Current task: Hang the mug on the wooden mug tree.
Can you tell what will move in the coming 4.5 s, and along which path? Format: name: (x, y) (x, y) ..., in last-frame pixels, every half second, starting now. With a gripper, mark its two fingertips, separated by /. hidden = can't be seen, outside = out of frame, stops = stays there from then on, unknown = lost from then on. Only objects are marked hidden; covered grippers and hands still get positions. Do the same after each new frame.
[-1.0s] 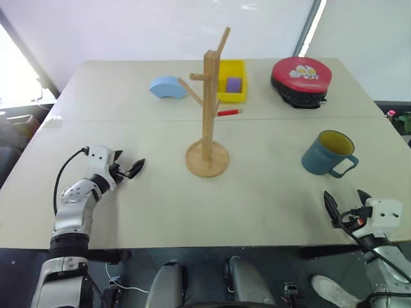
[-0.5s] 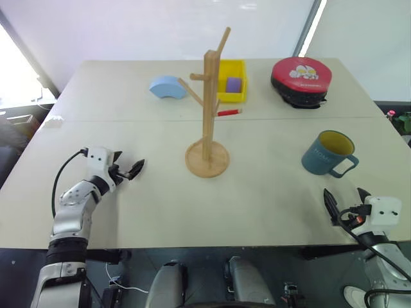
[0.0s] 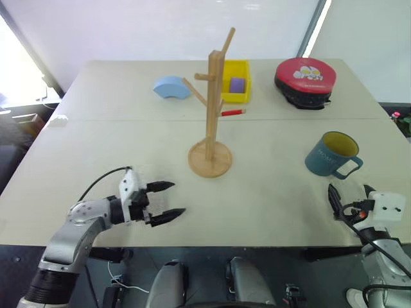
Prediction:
teal mug with yellow interior: (332, 154) (330, 153) (329, 153) (321, 155) (280, 158) (234, 136) (228, 133) (225, 134) (228, 138) (225, 139)
left gripper: (175, 184)/(186, 209) (199, 180)/(207, 210) (215, 177)/(222, 210) (215, 171)/(223, 204) (203, 165)/(213, 195) (181, 148)/(193, 175) (175, 144)/(187, 170) (170, 130)/(184, 156) (157, 134)/(175, 155) (114, 147)/(138, 153)
right gripper: (330, 184)/(364, 185) (333, 175)/(367, 179) (336, 168)/(365, 172) (333, 162)/(345, 162) (295, 149)/(299, 144) (249, 115)/(252, 111) (241, 112)/(243, 107) (235, 112)/(239, 101) (252, 121)/(265, 93) (278, 153)/(297, 143)

